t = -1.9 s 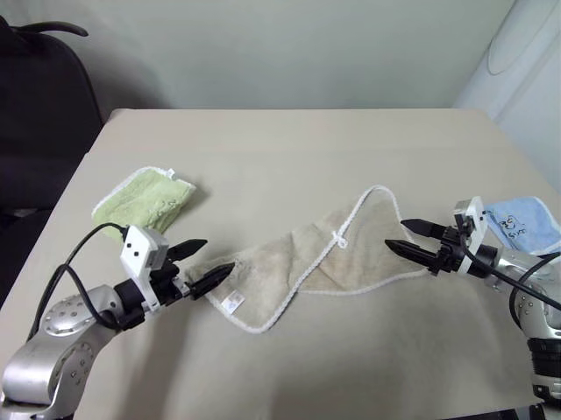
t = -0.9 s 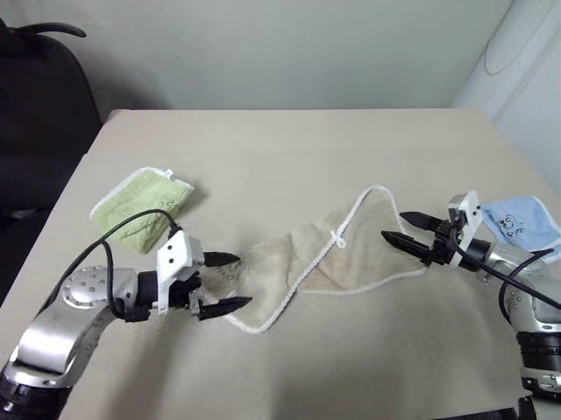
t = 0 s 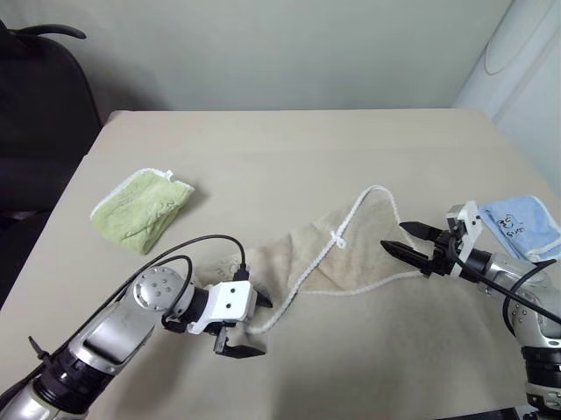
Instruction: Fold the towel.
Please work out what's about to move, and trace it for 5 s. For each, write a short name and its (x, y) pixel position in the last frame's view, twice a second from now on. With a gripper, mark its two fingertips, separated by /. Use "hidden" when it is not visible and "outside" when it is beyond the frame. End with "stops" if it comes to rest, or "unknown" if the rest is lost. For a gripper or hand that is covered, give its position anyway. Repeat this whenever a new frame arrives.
beige towel: (316, 260) (315, 258) (320, 255) (319, 253) (317, 251) (315, 250) (313, 221) (315, 157) (322, 210) (323, 241) (316, 242)
left gripper: (273, 305)/(266, 353) (268, 317)/(267, 329) (265, 275)/(267, 280) (252, 241)/(255, 245) (242, 229)/(245, 233) (235, 223)/(238, 227) (218, 180)/(221, 184) (199, 106)/(203, 109) (206, 198)/(210, 201) (213, 244)/(216, 247) (216, 226)/(221, 230)
right gripper: (399, 224)/(380, 241) (397, 216)/(378, 235) (385, 185)/(364, 205) (382, 178)/(365, 195) (381, 180)/(369, 193) (386, 178)/(381, 189) (403, 158)/(401, 165) (440, 112)/(437, 116) (447, 178)/(444, 182) (440, 214)/(437, 217) (419, 207)/(413, 211)

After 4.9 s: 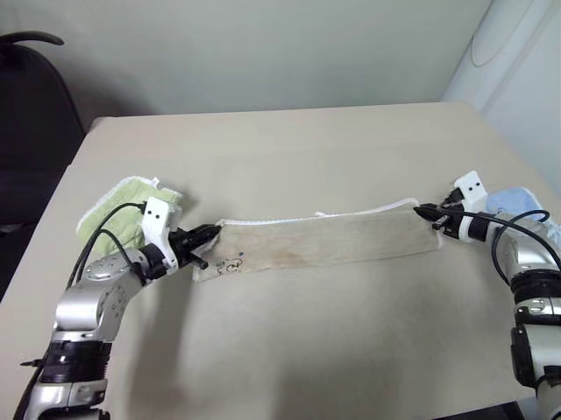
beige towel: (317, 241) (315, 242) (315, 242) (312, 242) (303, 241) (333, 239) (356, 236) (333, 240) (326, 241) stops
left gripper: (218, 225)/(221, 228) (197, 224)/(212, 228) (176, 212)/(200, 218) (211, 207)/(235, 216) (223, 205)/(245, 214) (222, 205)/(245, 215) (223, 206)/(246, 216) (231, 207)/(253, 217) (231, 210)/(254, 220) (226, 215)/(246, 219) (245, 263)/(252, 258)
right gripper: (416, 206)/(414, 209) (434, 211)/(425, 215) (451, 225)/(445, 219) (432, 250)/(423, 235) (406, 226)/(398, 215) (437, 223)/(432, 216) (458, 216)/(455, 212) (373, 229)/(370, 230) (360, 211)/(350, 231) (363, 223)/(359, 229) (360, 216)/(358, 219)

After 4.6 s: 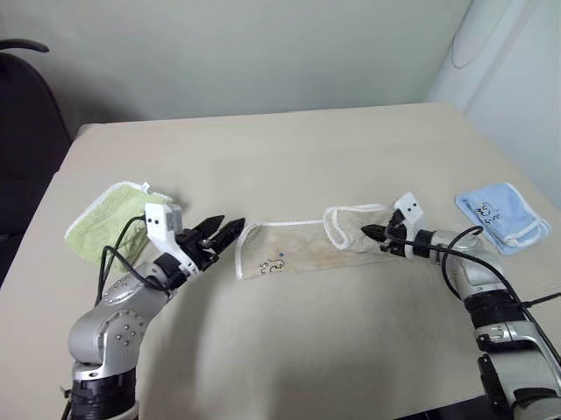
beige towel: (326, 241) (326, 241) (326, 241) (325, 241) (302, 237) (312, 230) (333, 231) (338, 237) stops
left gripper: (224, 216)/(245, 219) (250, 275)/(254, 268) (263, 265)/(268, 256) (261, 262)/(264, 255) (230, 247)/(232, 241) (278, 213)/(281, 212) (330, 205)/(340, 213) (345, 217)/(366, 235) (334, 217)/(350, 233) (326, 233)/(332, 240) (292, 217)/(295, 220)
right gripper: (364, 228)/(361, 229) (359, 213)/(357, 216) (363, 197)/(361, 199) (367, 188)/(364, 190) (370, 187)/(368, 190) (384, 183)/(381, 186) (397, 182)/(394, 185) (406, 185)/(403, 188) (386, 201)/(384, 204) (358, 230)/(355, 233) (367, 226)/(359, 231)

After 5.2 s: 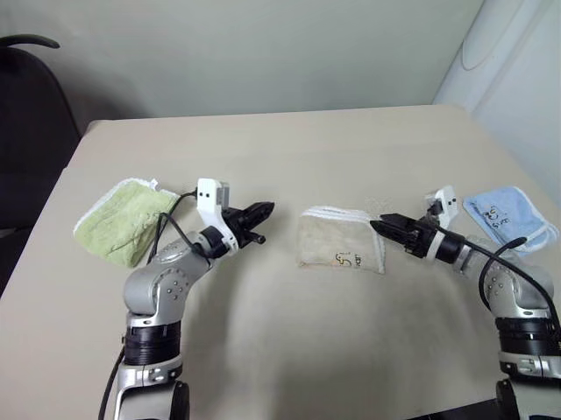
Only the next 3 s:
beige towel: (339, 238) (339, 238) (334, 239) (344, 234) (496, 181) (493, 202) (494, 201)
left gripper: (272, 203)/(274, 205) (263, 213)/(266, 213) (267, 216)/(269, 216) (271, 218)/(273, 220) (284, 215)/(287, 217) (286, 220)/(288, 221) (279, 217)/(282, 219)
right gripper: (380, 216)/(370, 222) (372, 234)/(358, 231) (350, 237)/(342, 235) (359, 232)/(354, 229) (515, 186)/(514, 180) (501, 213)/(500, 207) (540, 214)/(537, 201)

